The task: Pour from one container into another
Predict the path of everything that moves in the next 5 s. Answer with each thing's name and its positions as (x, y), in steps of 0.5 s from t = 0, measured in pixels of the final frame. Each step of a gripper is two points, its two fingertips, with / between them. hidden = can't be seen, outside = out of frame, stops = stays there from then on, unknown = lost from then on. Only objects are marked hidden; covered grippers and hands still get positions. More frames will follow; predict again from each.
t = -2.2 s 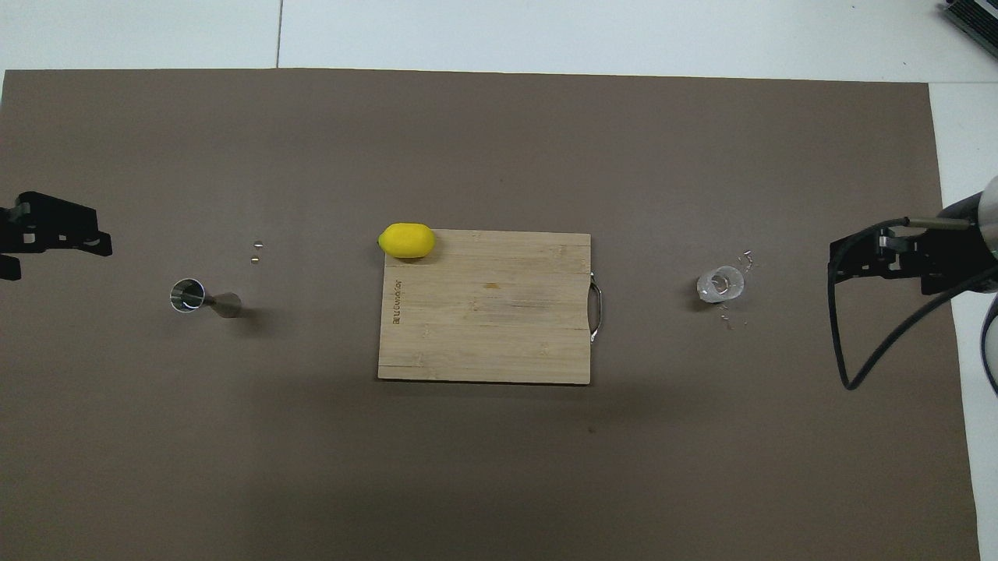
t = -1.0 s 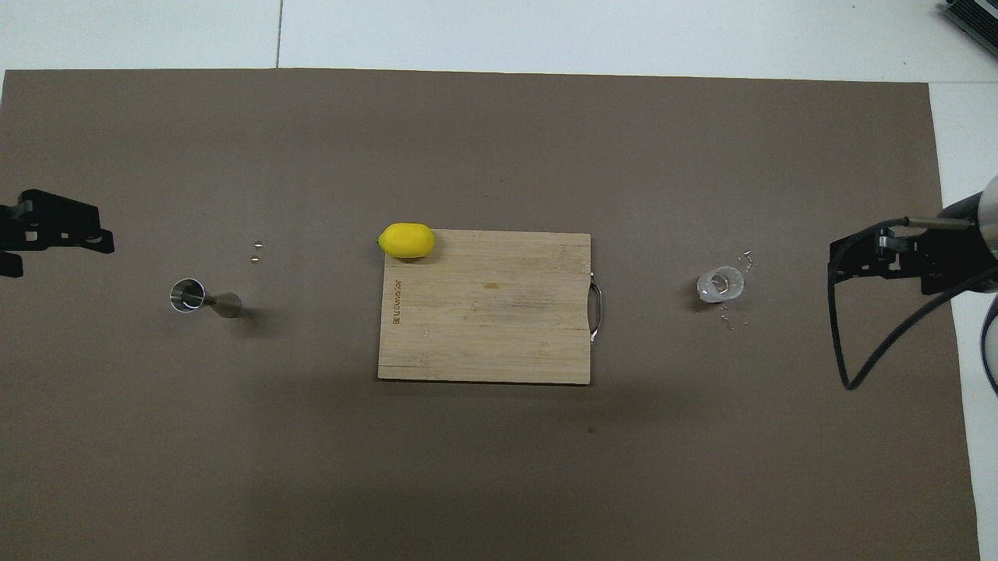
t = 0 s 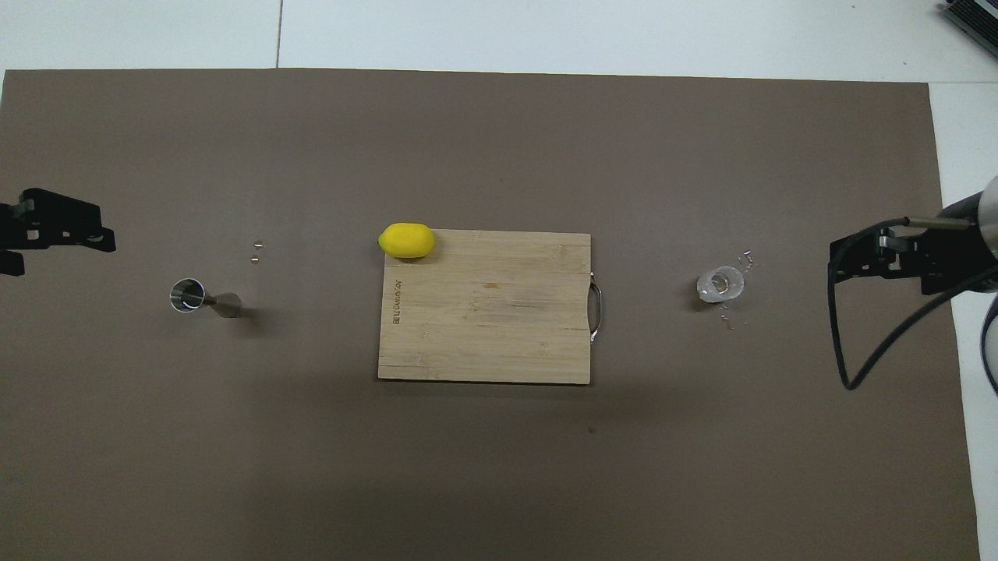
robot's left gripper: (103, 241)/(17, 264) (102, 239)/(16, 263) (103, 231)/(18, 254) (112, 188)/(34, 212) (133, 161)/(63, 185) (124, 152)/(57, 177) (123, 142)/(56, 167) (164, 163)/(98, 183) (242, 198)/(174, 209) (253, 208)/(190, 224) (207, 197)/(161, 209)

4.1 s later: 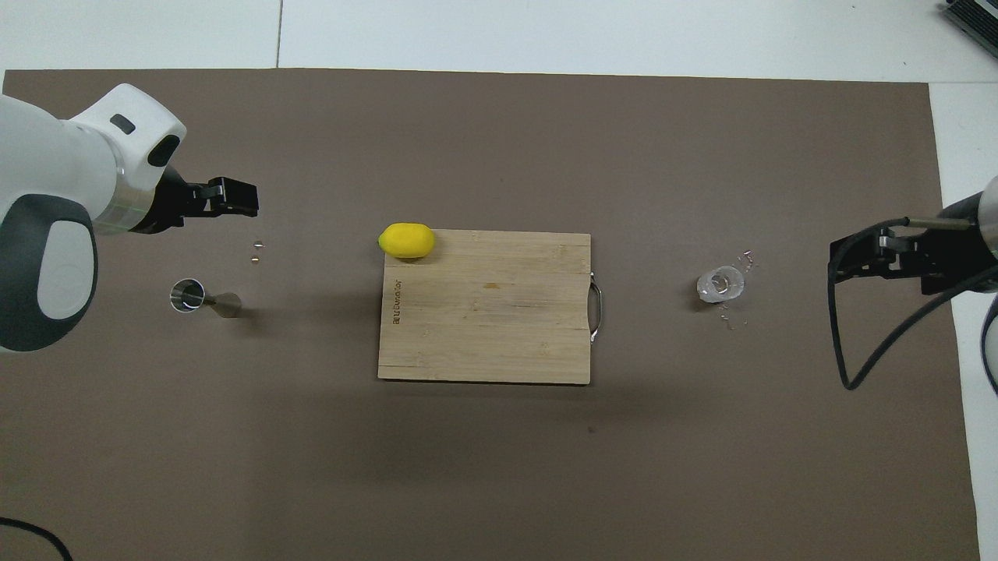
robot's left gripper: (249, 205)/(181, 216) (248, 205)/(188, 222) (200, 199)/(157, 207) (194, 216)/(168, 209) (209, 233)/(196, 204) (196, 247)/(188, 202) (185, 282)/(183, 227) (184, 296)/(177, 237) (190, 308)/(183, 250) (189, 307)/(181, 249) (173, 296)/(163, 237)

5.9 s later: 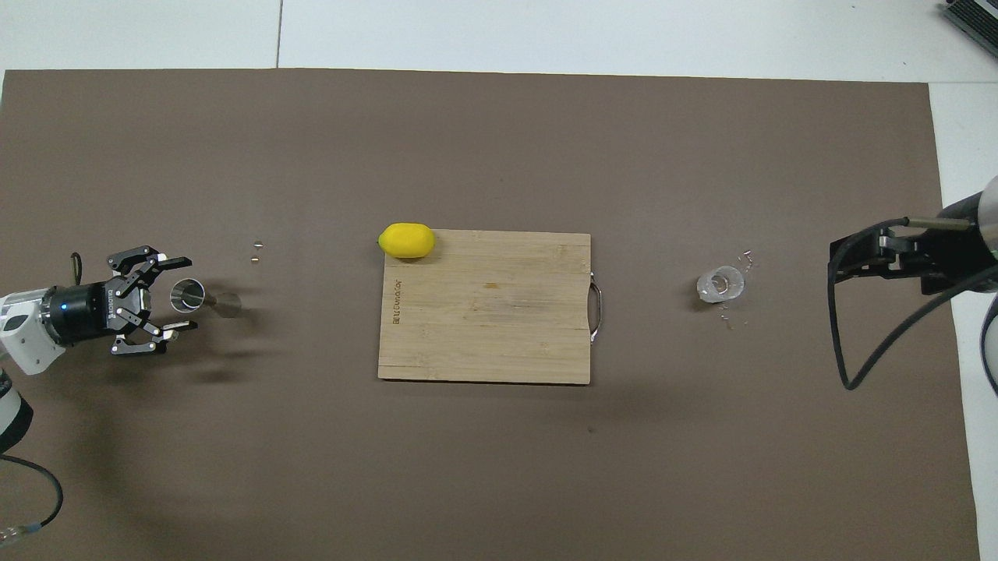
metal jigger: (206, 299) (206, 299) (205, 295) (241, 286) (295, 281) (353, 283) (396, 290) (444, 285) (495, 282) (518, 286) (525, 289)
robot's left gripper: (192, 320)/(186, 263) (197, 311)/(193, 270) (198, 305)/(195, 273) (219, 294)/(218, 262) (288, 288)/(290, 255) (353, 287)/(355, 254) (400, 296)/(402, 264) (442, 286)/(439, 253) (514, 288)/(505, 254) (537, 294)/(526, 261) (542, 298)/(531, 266)

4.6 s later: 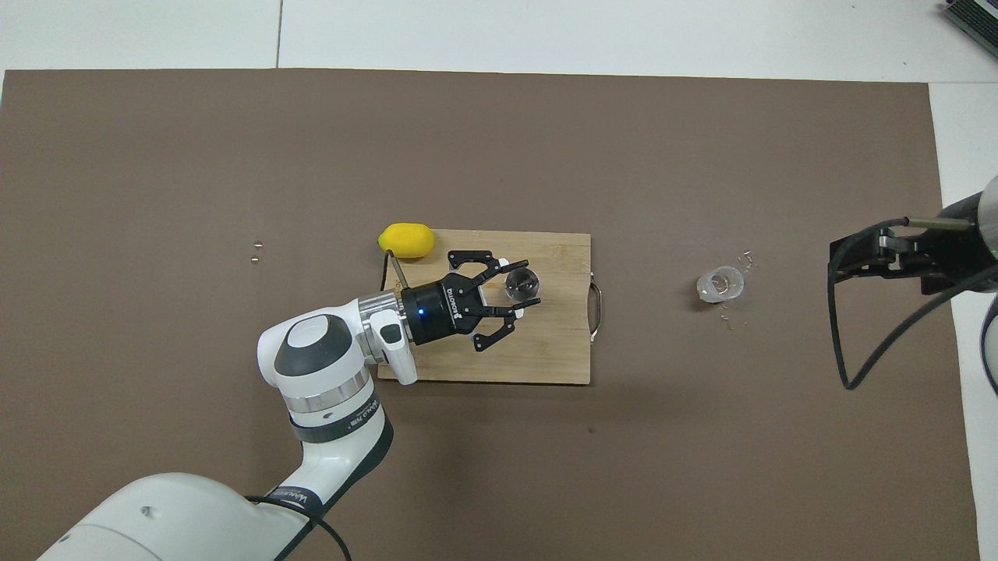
robot's left gripper: (541, 296)/(530, 263) (542, 298)/(530, 265) (521, 305)/(499, 250) (471, 309)/(450, 255) (418, 320)/(402, 264) (295, 347)/(291, 289) (166, 354)/(173, 294) (108, 332)/(119, 276) (92, 303)/(99, 243) (88, 278)/(80, 216) (75, 269)/(28, 228)
robot's right gripper: (917, 284)/(831, 274) (918, 284)/(831, 273) (918, 284)/(832, 273) (918, 285)/(833, 263) (878, 289)/(819, 233) (833, 299)/(804, 235) (787, 299)/(771, 241) (756, 318)/(746, 262) (738, 315)/(731, 262) (726, 310)/(721, 258) (719, 305)/(715, 260)

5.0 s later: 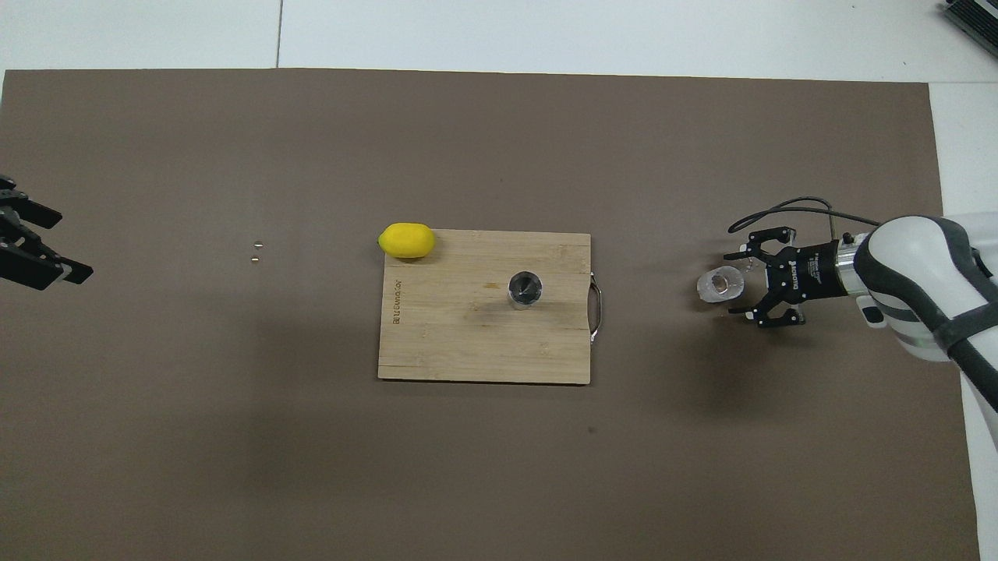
small clear cup: (720, 285) (715, 283) (706, 277) (639, 257) (586, 255) (558, 264) (551, 275) (552, 276) (557, 265) (558, 256) hidden
robot's left gripper: (76, 270)/(32, 226) (82, 254)/(9, 235) (60, 197)/outside (47, 182)/outside (59, 187)/outside (76, 203)/outside (92, 226)/(8, 251) (75, 243)/outside stops
robot's right gripper: (720, 306)/(716, 260) (699, 296)/(697, 266) (684, 288)/(681, 258) (614, 271)/(614, 238) (561, 269)/(561, 234) (547, 281)/(540, 248) (560, 285)/(544, 254) (560, 280)/(540, 252) stops

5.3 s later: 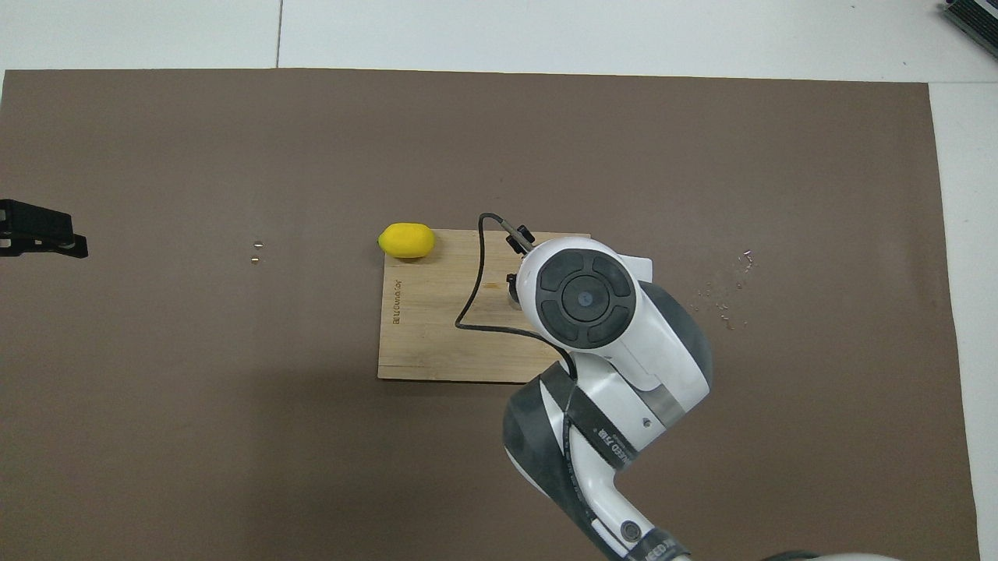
small clear cup: hidden (572, 266) (617, 250) (678, 248) (704, 260) (709, 271) stops
robot's right gripper: (552, 286)/(530, 259) (558, 285)/(541, 254) (608, 266)/(599, 233) (673, 261)/(669, 229) (697, 278)/(692, 249) (698, 293)/(692, 256) (716, 292)/(708, 237) (761, 286)/(743, 229) (755, 291)/(706, 258) (752, 262)/(691, 249) (816, 238)/(741, 224)

